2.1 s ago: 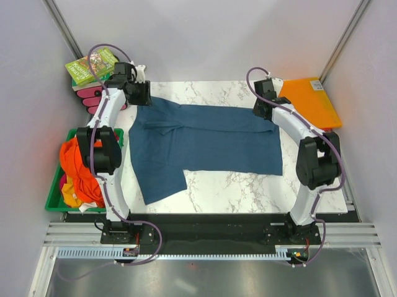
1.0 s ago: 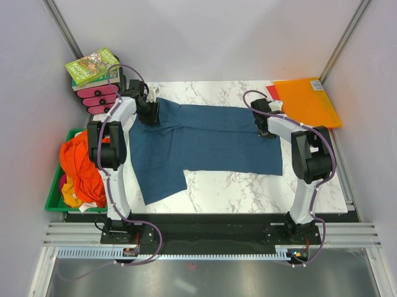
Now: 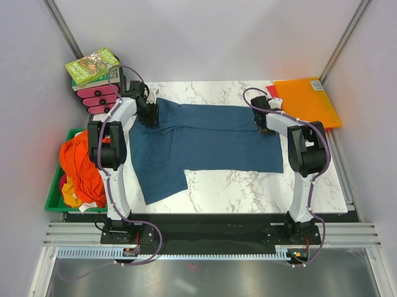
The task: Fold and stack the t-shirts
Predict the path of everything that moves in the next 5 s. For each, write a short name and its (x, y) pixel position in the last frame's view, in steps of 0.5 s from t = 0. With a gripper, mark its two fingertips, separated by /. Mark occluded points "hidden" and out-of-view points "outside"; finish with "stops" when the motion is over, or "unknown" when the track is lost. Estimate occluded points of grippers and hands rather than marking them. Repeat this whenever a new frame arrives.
robot's left gripper: (154, 126)/(159, 127) (154, 127)/(159, 127) (153, 127)/(159, 127) (154, 128)/(159, 128) (154, 128)/(159, 128) (151, 126)/(159, 126) (153, 119)/(155, 119) (153, 115)/(157, 115) (155, 121)/(159, 121) stops
robot's right gripper: (271, 133)/(271, 133) (268, 129)/(268, 129) (275, 128)/(275, 128) (280, 122)/(280, 122) (261, 122)/(261, 122) (259, 124)/(261, 125) (246, 115)/(248, 115) (204, 121)/(207, 121) (173, 133)/(177, 132) (166, 131)/(171, 131) (163, 133)/(167, 133)

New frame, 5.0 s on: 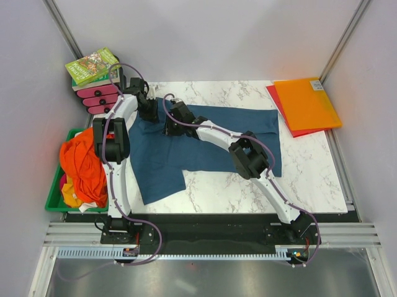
robot's right gripper: (163, 133)/(167, 133) (164, 133)/(165, 133) (166, 135)/(167, 135) (162, 134)/(168, 134) (164, 133)/(168, 134) (167, 134)/(167, 134) (169, 139)/(169, 139) (173, 144)/(173, 144) (167, 144)/(177, 144) (208, 113)/(208, 113) (232, 114)/(232, 114)

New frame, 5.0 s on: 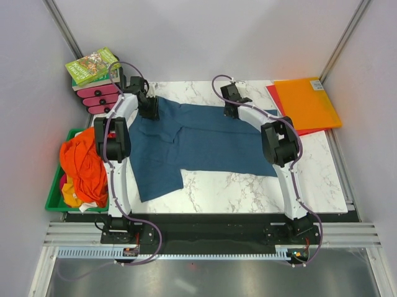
blue t-shirt: (197, 144) (198, 140) (198, 137) stops
robot's left gripper: (154, 119)/(159, 119) (154, 115)/(160, 115) (153, 114)/(161, 114) (140, 131)/(150, 133) (139, 159)/(148, 163) (137, 184)/(145, 189) (145, 182)/(153, 186) (145, 186)/(152, 190) (145, 186)/(151, 189) (136, 143)/(153, 150) (134, 151)/(153, 153)
robot's right gripper: (232, 113)/(232, 113) (232, 108)/(232, 108) (234, 105)/(239, 107) (224, 116)/(237, 117) (225, 153)/(238, 152) (223, 161)/(235, 159) (220, 162)/(233, 161) (219, 162)/(232, 160) (219, 162)/(232, 161) (220, 159)/(233, 157) (222, 154)/(236, 152)

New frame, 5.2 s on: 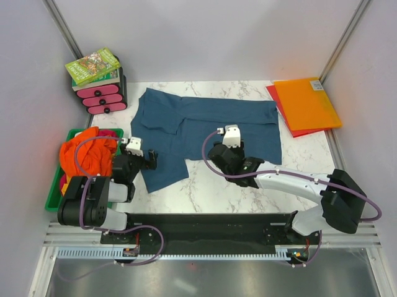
robot's left gripper: (139, 148)/(156, 152) (134, 140)/(153, 142) (134, 140)/(152, 142) (137, 118)/(158, 118) (151, 180)/(170, 172) (151, 189)/(169, 180) (156, 186)/(170, 180) (160, 182)/(163, 181) (163, 182)/(163, 182) stops
robot's right gripper: (221, 154)/(235, 153) (231, 151)/(246, 151) (236, 156)/(251, 155) (238, 158)/(253, 157) (239, 158)/(253, 157) (237, 163)/(251, 162) (237, 165)/(251, 163) (237, 165)/(251, 164) (260, 157)/(272, 160) (266, 164)/(277, 168) (271, 162)/(282, 167)

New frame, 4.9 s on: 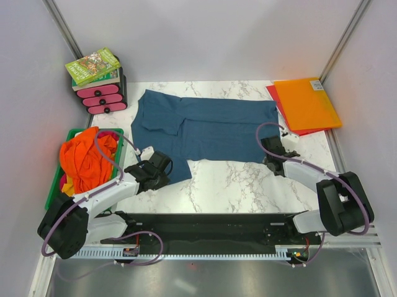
blue t-shirt: (200, 135) (200, 135) (201, 135) (201, 139) (202, 140) (204, 134) (207, 132) (207, 130) stops
robot's left gripper: (165, 182)/(165, 182) (164, 183)/(164, 183) (163, 182)/(163, 182) (155, 179)/(155, 179) (152, 170)/(152, 170) (154, 143)/(154, 143) (152, 126)/(152, 126) (155, 119)/(155, 119) (153, 120)/(153, 120) (152, 120)/(153, 120) (155, 121)/(157, 120)
robot's right gripper: (270, 161)/(281, 166) (276, 159)/(280, 161) (278, 163)/(278, 163) (271, 166)/(271, 166) (276, 158)/(276, 158) (284, 147)/(284, 147) (282, 145)/(282, 145) (280, 136)/(280, 136) (278, 133)/(278, 133) (275, 127)/(279, 130) (273, 125)/(273, 125)

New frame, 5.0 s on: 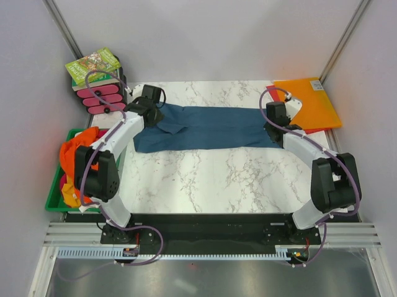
blue t-shirt: (207, 127) (207, 127) (206, 127) (208, 132) (209, 142) (212, 147) (213, 147) (207, 147) (199, 146) stops
robot's left gripper: (155, 121)/(157, 120) (160, 148)/(160, 148) (159, 148)/(159, 148) (159, 138)/(160, 138) (167, 119)/(167, 119) (170, 118)/(173, 117) (173, 136)/(174, 136) (177, 122)/(178, 122) (171, 121)/(174, 119) (171, 153)/(174, 152) (175, 168)/(178, 167)
robot's right gripper: (273, 125)/(273, 125) (269, 136)/(269, 136) (265, 142)/(265, 142) (244, 159)/(244, 159) (221, 189)/(221, 189) (231, 139)/(238, 139) (241, 151)/(242, 151) (229, 166)/(231, 166) (230, 151)/(236, 152) (224, 114)/(229, 114) (202, 102)/(214, 101)

